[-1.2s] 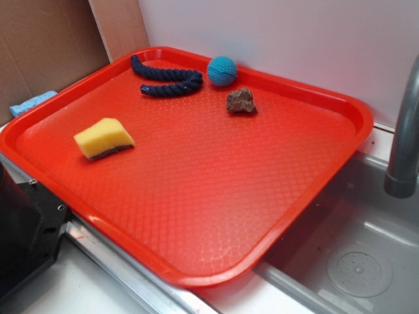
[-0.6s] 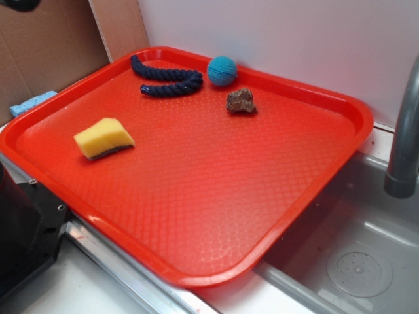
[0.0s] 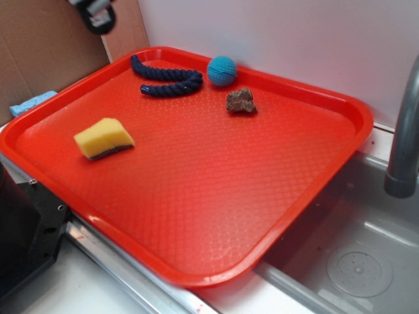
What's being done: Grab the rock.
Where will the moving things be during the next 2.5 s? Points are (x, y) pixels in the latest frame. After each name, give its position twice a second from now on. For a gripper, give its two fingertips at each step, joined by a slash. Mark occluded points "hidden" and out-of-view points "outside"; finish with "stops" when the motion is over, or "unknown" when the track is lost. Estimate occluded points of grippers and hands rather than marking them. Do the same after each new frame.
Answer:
brown rock: (241, 101) (241, 101) (241, 101) (235, 96) (226, 87) (217, 78)
robot's right gripper: (91, 14)/(114, 36) (162, 42)/(183, 65) (209, 80)/(227, 103) (229, 102)/(244, 124) (243, 105)/(254, 120) (218, 100)/(233, 112)

